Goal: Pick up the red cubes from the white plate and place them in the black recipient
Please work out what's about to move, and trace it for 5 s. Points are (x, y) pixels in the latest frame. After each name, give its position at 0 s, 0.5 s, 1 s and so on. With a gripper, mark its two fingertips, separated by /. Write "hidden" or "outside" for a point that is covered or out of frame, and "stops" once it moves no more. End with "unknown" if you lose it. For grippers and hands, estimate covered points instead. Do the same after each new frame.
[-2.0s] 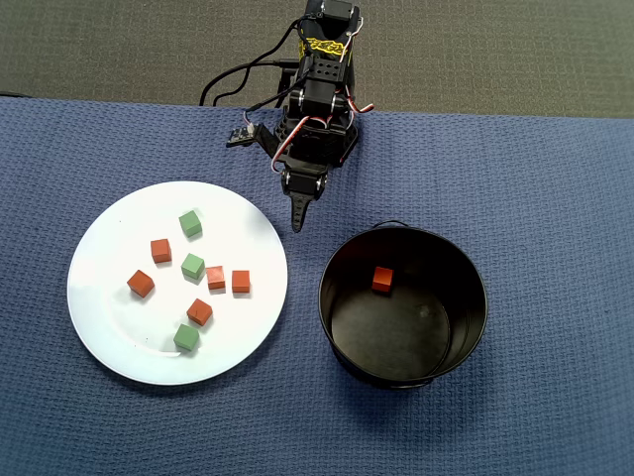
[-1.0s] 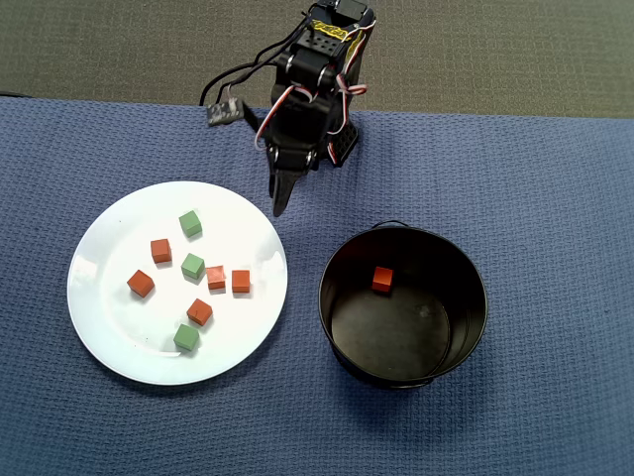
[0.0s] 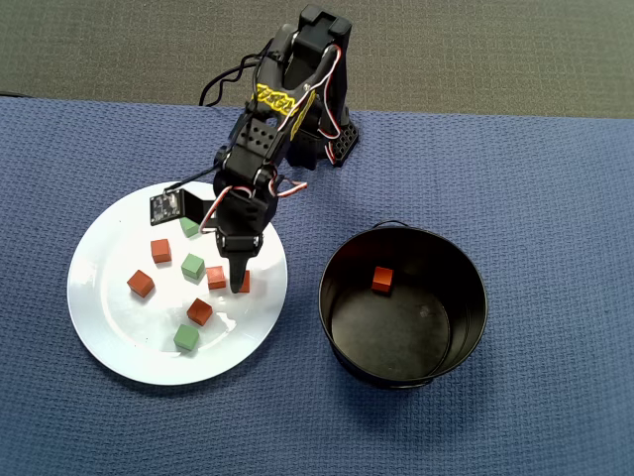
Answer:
red cube: (241, 281) (241, 281) (241, 273) (273, 256) (434, 319) stops
red cube: (215, 278) (215, 278) (215, 278) (215, 278) (215, 278) (215, 278) (215, 278) (212, 276) (206, 274) (262, 272) (358, 300)
gripper: (232, 262)/(235, 282) (237, 276)/(240, 289) (237, 272)/(237, 275) (270, 249)/(270, 252) (374, 261)/(401, 289) (220, 253)/(218, 271) (216, 261)/(221, 285) (215, 267)/(220, 291) (215, 272)/(216, 275) (218, 253)/(218, 256) (373, 270)/(384, 280)

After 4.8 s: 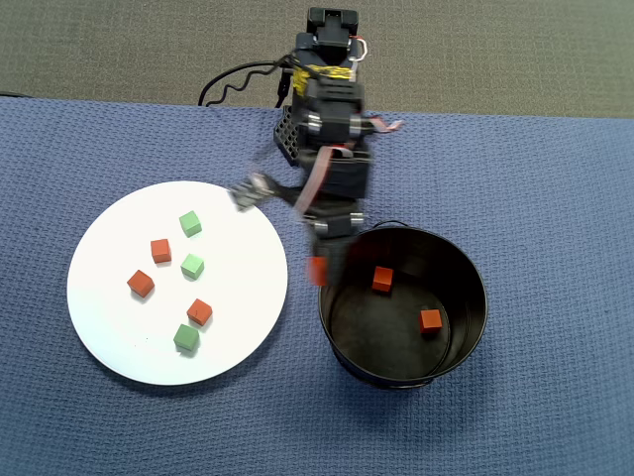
red cube: (320, 270) (415, 346) stops
red cube: (199, 311) (199, 311) (199, 311) (199, 311) (199, 311) (199, 311) (199, 311) (199, 311) (199, 311) (199, 311) (204, 295)
gripper: (312, 272)/(314, 275) (320, 268)/(340, 299) (202, 268)/(202, 290) (196, 285)/(189, 303) (212, 295)/(215, 320) (192, 263)/(219, 279) (180, 273)/(208, 289) (188, 298)/(219, 314) (187, 307)/(213, 321) (187, 311)/(201, 319) (192, 299)/(195, 301)

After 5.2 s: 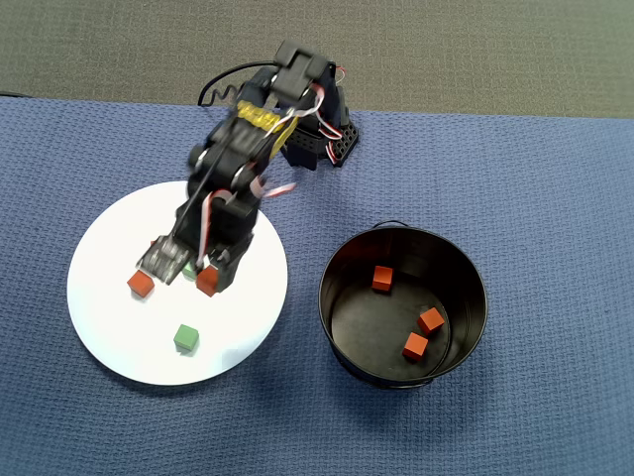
red cube: (430, 320) (430, 320) (439, 327) stops
red cube: (209, 281) (338, 267) (424, 305) (420, 307) stops
red cube: (160, 251) (160, 251) (160, 251) (160, 251) (160, 251) (160, 251) (160, 251) (160, 252) (152, 243) (194, 254) (323, 302)
gripper: (202, 283)/(205, 285) (333, 269)/(337, 270) (326, 280)/(365, 294) (178, 253)/(179, 273) (175, 239)/(172, 255) (170, 243)/(168, 270) (168, 245)/(178, 271) (160, 246)/(168, 270) (154, 247)/(155, 250) (175, 253)/(175, 256) (361, 288)/(364, 290)

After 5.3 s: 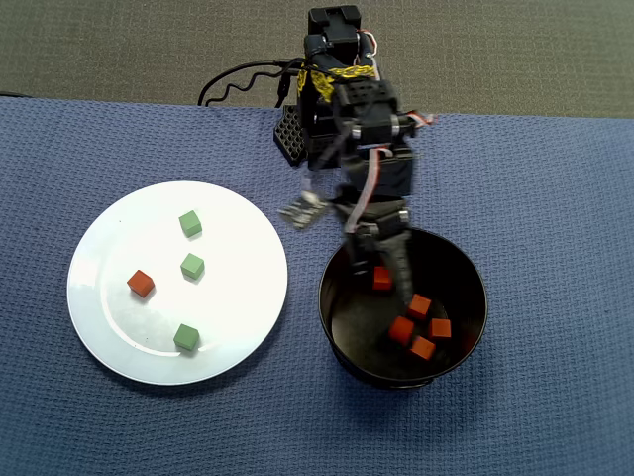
red cube: (418, 307) (418, 307) (418, 307) (418, 307) (418, 307) (418, 307) (418, 307) (418, 307) (419, 305) (422, 299) (418, 291)
red cube: (401, 330) (398, 331) (395, 332) (392, 333) (392, 333) (392, 333) (392, 333) (392, 333) (390, 334) (385, 337) (367, 346)
red cube: (141, 284) (141, 284) (141, 284) (141, 284) (141, 284) (141, 284) (141, 284) (159, 275) (225, 278) (346, 307) (407, 329)
gripper: (365, 282)/(397, 306) (172, 262)/(165, 287) (156, 266)/(147, 283) (136, 265)/(118, 287) (134, 273)/(115, 295) (144, 279)/(127, 301) (143, 280)/(138, 288) (144, 280)/(142, 283) (220, 246)/(219, 249) (350, 259)/(352, 260) (379, 259)/(403, 280)

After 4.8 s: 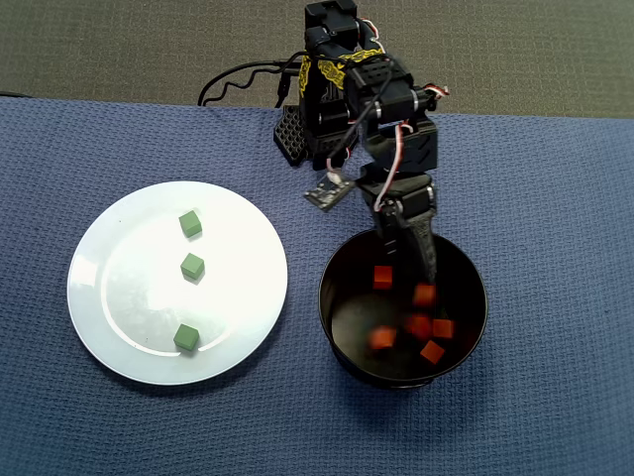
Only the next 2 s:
red cube: (382, 338) (360, 350) stops
red cube: (418, 325) (401, 332) stops
gripper: (396, 262)/(421, 278) (291, 239)/(292, 253) (252, 234)/(252, 234) (290, 226)/(290, 226) (306, 216)/(306, 216)

